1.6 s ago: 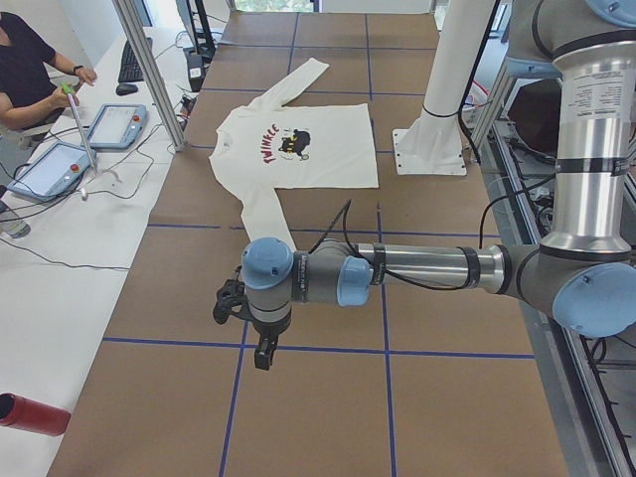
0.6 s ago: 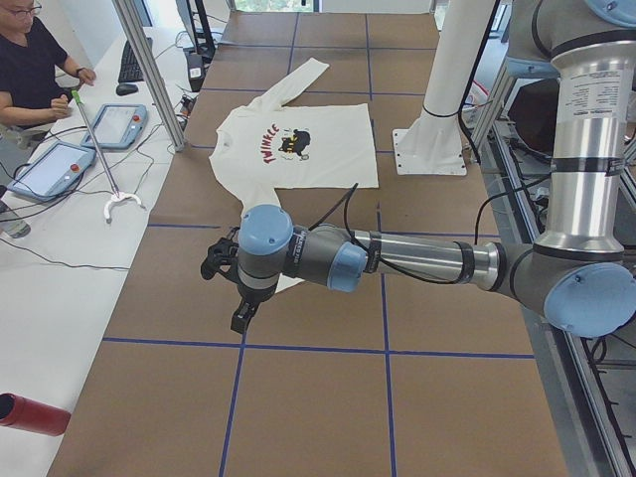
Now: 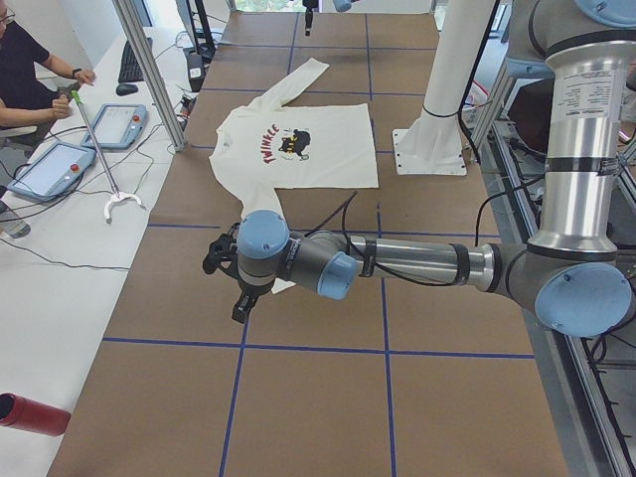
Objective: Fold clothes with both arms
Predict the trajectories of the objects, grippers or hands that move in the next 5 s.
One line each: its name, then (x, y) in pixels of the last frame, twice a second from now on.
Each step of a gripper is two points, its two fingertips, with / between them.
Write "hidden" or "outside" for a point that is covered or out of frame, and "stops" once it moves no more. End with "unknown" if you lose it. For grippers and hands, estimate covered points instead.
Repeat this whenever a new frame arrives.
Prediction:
robot's right gripper: (308, 36)/(308, 30) (315, 60)/(315, 53) (316, 65)/(316, 57) (317, 66)/(318, 57) (318, 67)/(318, 61) (317, 66)/(317, 65) (314, 64)/(314, 64) (294, 66)/(294, 66) (256, 71)/(256, 71) (241, 97)/(242, 97) (249, 136)/(249, 135)

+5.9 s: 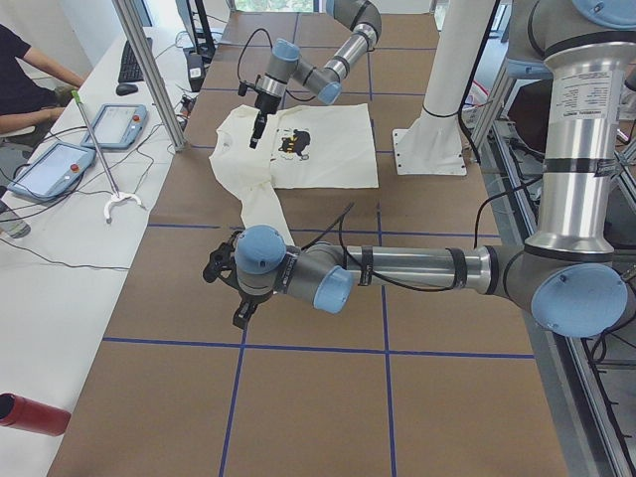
robot's left gripper: (246, 318)/(264, 287) (247, 315)/(261, 283) (266, 296)/(271, 267) (288, 284)/(287, 257) (284, 288)/(281, 263) (283, 296)/(280, 272) (289, 295)/(286, 271) (288, 292)/(287, 274) (287, 281)/(287, 279) (288, 262)/(288, 261) (271, 207)/(271, 207)
robot's right gripper: (252, 148)/(253, 144) (252, 141)/(256, 133) (262, 100)/(267, 90) (280, 65)/(281, 54) (290, 54)/(289, 43) (292, 53)/(291, 43) (291, 53)/(291, 42) (291, 53)/(290, 42) (291, 53)/(290, 42) (291, 52)/(290, 41) (293, 46)/(293, 35)

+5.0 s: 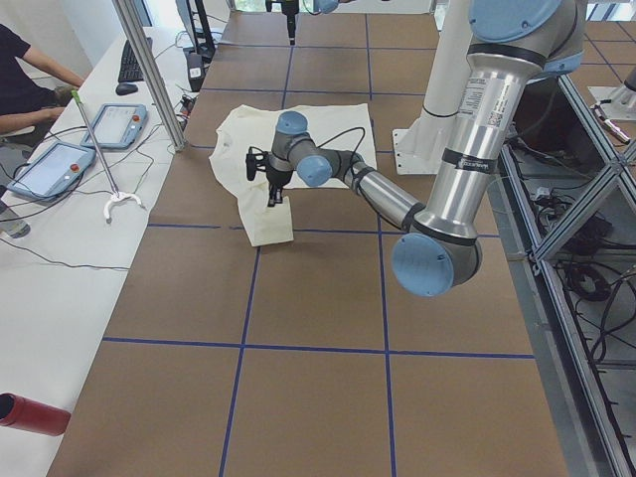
robot's left gripper: (271, 206)/(271, 205) (253, 130)/(253, 129) (245, 90)/(244, 90) (256, 96)/(256, 95) (267, 100)/(265, 85) (277, 114)/(276, 95) (291, 137)/(294, 118) (307, 154)/(313, 134) stops
robot's right gripper: (294, 45)/(293, 35) (299, 38)/(299, 28) (300, 37)/(300, 27) (299, 38)/(300, 28) (299, 38)/(299, 28) (299, 40)/(299, 30) (308, 64)/(311, 55) (342, 95)/(345, 86) (360, 109)/(362, 99) stops

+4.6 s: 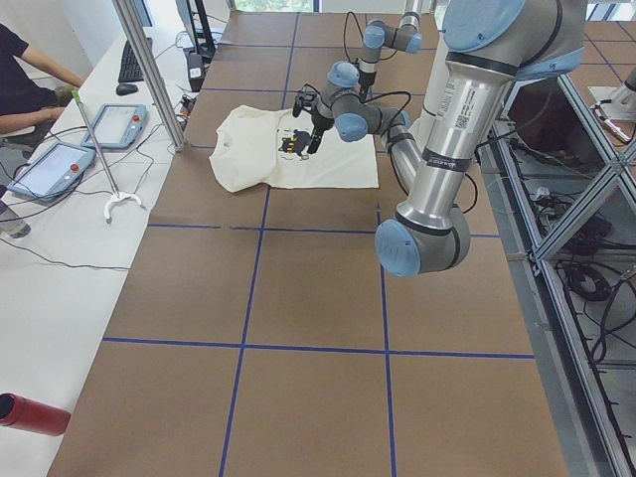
robot's left gripper: (309, 153)/(315, 133) (310, 152)/(315, 132) (310, 152)/(315, 132) (309, 152)/(315, 132) (309, 152)/(315, 132) (310, 155)/(315, 135) (339, 172)/(337, 151) (372, 183)/(366, 166) (374, 194)/(368, 178) (376, 195)/(370, 183) (377, 192)/(372, 182)

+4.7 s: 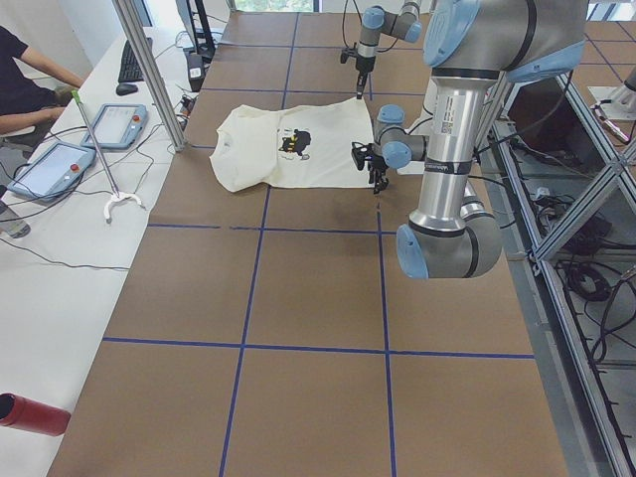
cream long-sleeved shirt with cat print: (291, 147) (291, 147) (291, 147) (291, 145) (305, 143) (330, 140) (327, 143) (318, 147) (312, 149) (308, 150) (303, 151)
robot's left gripper: (376, 193)/(371, 183) (378, 191)/(374, 182) (377, 188)/(376, 185) (375, 181)/(375, 181) (390, 157)/(390, 157) (420, 135)/(420, 134) (409, 134)/(409, 134) (380, 134)/(380, 134) (335, 151)/(335, 151) (296, 166)/(296, 165) (285, 173)/(285, 173)
robot's right gripper: (359, 100)/(359, 99) (359, 99)/(359, 99) (358, 99)/(358, 99) (358, 97)/(358, 97) (368, 89)/(368, 89) (391, 71)/(391, 70) (386, 68)/(386, 68) (347, 69)/(347, 69) (311, 73)/(311, 73) (284, 76)/(285, 76) (278, 81)/(279, 81)

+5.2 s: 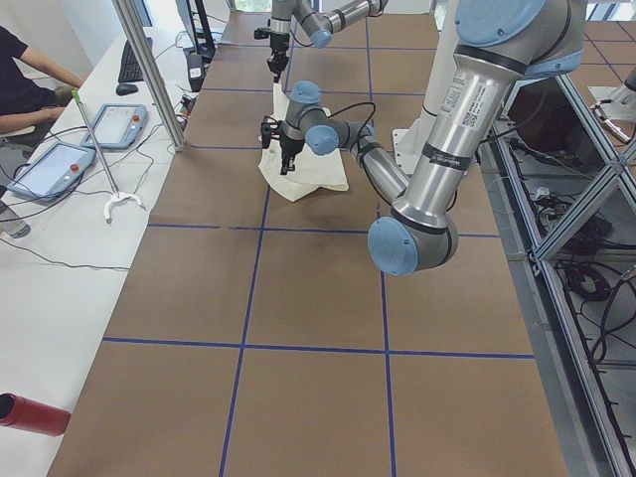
cream long-sleeved shirt with cat print: (302, 151) (302, 152) (302, 152) (302, 153) (302, 153) (302, 153) (306, 150) (314, 145) (322, 140) (327, 136) (332, 133)
robot's left gripper: (284, 174)/(284, 174) (289, 170)/(289, 170) (290, 171)/(289, 169) (287, 174)/(284, 155) (290, 172)/(287, 151) (292, 168)/(288, 148) (292, 169)/(288, 148) (292, 170)/(288, 150) (292, 170)/(288, 149) (294, 168)/(290, 147) (316, 165)/(309, 145)
robot's right gripper: (277, 83)/(278, 83) (280, 93)/(280, 93) (278, 97)/(282, 95) (282, 98)/(291, 93) (313, 107)/(319, 100) (322, 113)/(328, 105) (321, 115)/(325, 108) (322, 112)/(323, 112) (353, 99)/(353, 99) (392, 99)/(392, 99) (383, 94)/(385, 89)

